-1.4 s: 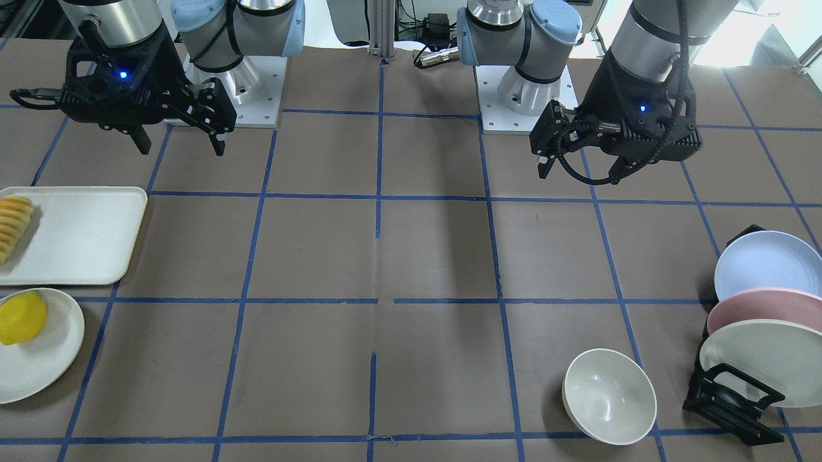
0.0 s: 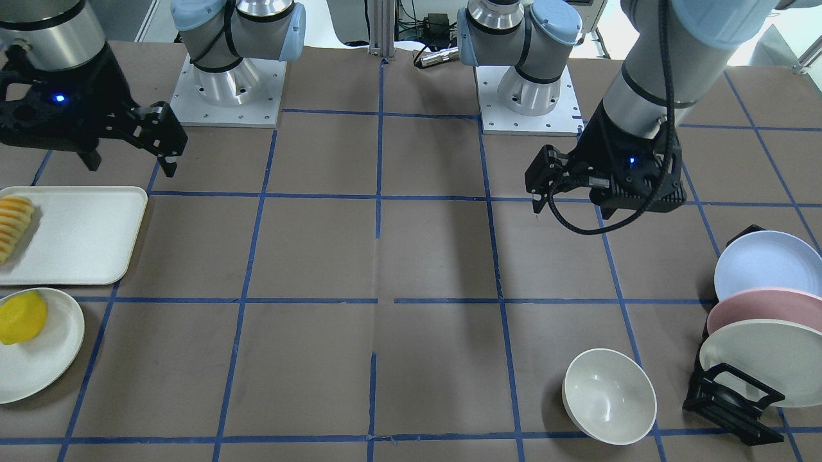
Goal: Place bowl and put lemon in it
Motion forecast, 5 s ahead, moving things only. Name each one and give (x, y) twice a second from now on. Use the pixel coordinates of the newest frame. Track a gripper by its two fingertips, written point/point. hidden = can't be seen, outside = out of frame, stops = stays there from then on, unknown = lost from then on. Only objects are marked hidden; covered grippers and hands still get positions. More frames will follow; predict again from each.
white bowl: (609, 397) (609, 397) (609, 397) (609, 397) (595, 389) (522, 350) (449, 311) (411, 298) (387, 296) stops
yellow lemon: (21, 318) (21, 318) (21, 318) (21, 318) (19, 316) (11, 304) (3, 292) (61, 278) (142, 264) (220, 264) (298, 267)
robot's left gripper: (599, 215)/(538, 210) (644, 321)/(585, 315) (665, 382)/(612, 376) (666, 399)/(615, 394) (645, 402)/(613, 400) (625, 390)/(625, 390) (508, 327)/(508, 327) (434, 294)/(434, 294) (422, 302)/(422, 302) (449, 298)/(417, 294) (535, 259)/(480, 247)
robot's right gripper: (171, 173)/(102, 167) (89, 199)/(16, 198) (22, 246)/outside (39, 281)/outside (56, 307)/(4, 314) (52, 313)/(17, 318) (32, 296)/outside (66, 255)/(28, 260) (164, 254)/(127, 257) (245, 250)/(210, 251) (303, 255)/(270, 254)

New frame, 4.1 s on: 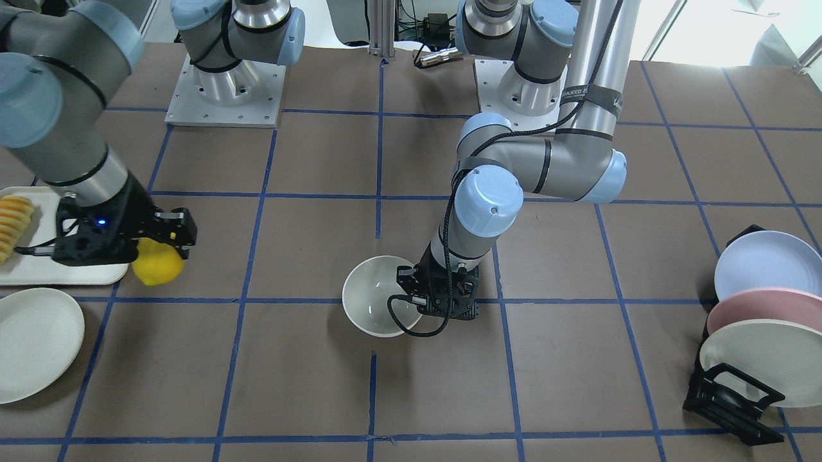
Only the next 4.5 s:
yellow lemon: (157, 262) (234, 265) (312, 267) (370, 272) (377, 283) (384, 294) stops
robot's left gripper: (421, 302)/(421, 302) (463, 294)/(422, 289) (545, 252)/(490, 239) (592, 214)/(533, 205) (594, 207)/(534, 198) (596, 207)/(536, 198) (605, 197)/(544, 192) stops
robot's right gripper: (185, 254)/(148, 256) (252, 249)/(217, 250) (321, 257)/(287, 256) (395, 266)/(363, 266) (404, 283)/(374, 284) (407, 284)/(368, 285) (402, 263)/(353, 263) (322, 197)/(262, 195) (255, 148)/(188, 144) (251, 143)/(184, 143)

